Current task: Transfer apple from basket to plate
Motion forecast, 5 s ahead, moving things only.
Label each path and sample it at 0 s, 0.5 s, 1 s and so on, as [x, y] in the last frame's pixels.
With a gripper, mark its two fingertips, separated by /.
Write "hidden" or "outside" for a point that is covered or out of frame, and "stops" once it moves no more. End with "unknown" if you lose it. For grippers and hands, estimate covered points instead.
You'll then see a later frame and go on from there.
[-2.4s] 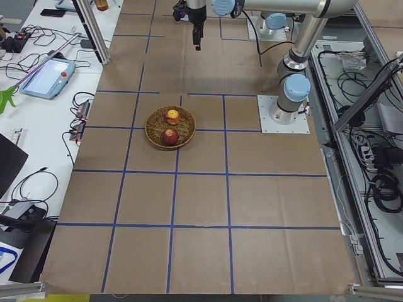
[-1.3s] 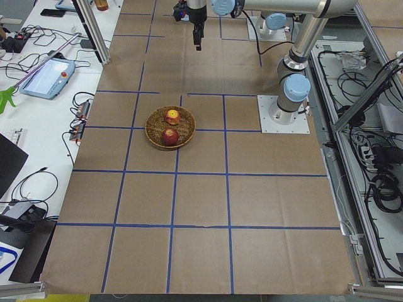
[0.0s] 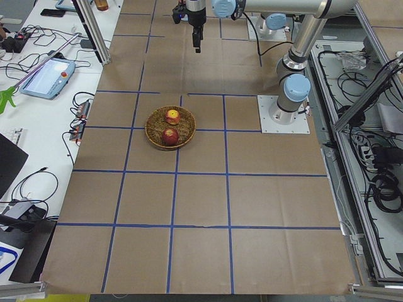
red-yellow apple: [173, 117] [173, 117] [173, 117] [173, 117] [173, 117] [173, 112] [174, 76] [176, 57] [179, 58] [181, 60] [183, 60]
right gripper: [198, 53]/[196, 48] [185, 75]/[187, 70] [173, 98]/[177, 93] [162, 117]/[169, 112] [165, 120]/[172, 114] [169, 117]/[175, 111] [172, 81]/[175, 75] [175, 61]/[177, 55] [178, 62]/[180, 57] [181, 63]/[183, 59] [181, 58]/[182, 54]

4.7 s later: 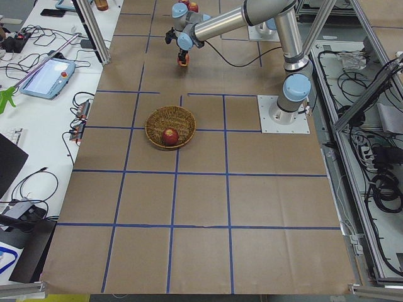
red-yellow apple: [183, 60] [183, 60] [183, 60] [183, 60] [183, 60] [183, 60] [183, 60] [183, 60] [180, 57] [176, 47] hidden
right gripper: [182, 64]/[184, 60] [180, 54]/[181, 50] [178, 45]/[177, 40] [181, 45]/[176, 40] [186, 48]/[177, 44] [192, 49]/[182, 45] [201, 46]/[193, 41] [210, 42]/[205, 37] [210, 43]/[206, 37] [203, 46]/[198, 41] [200, 48]/[196, 42]
left gripper: outside outside outside outside outside outside outside [184, 65]/[183, 60] [182, 62]/[181, 57] [178, 51]/[178, 46] outside

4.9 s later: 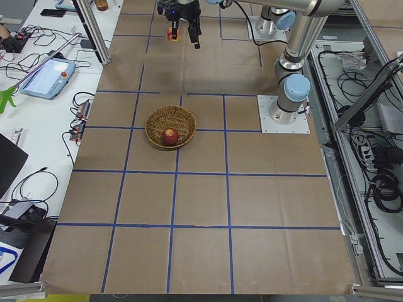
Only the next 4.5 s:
right gripper: [198, 48]/[193, 43] [203, 48]/[201, 42] [206, 48]/[204, 43] stops

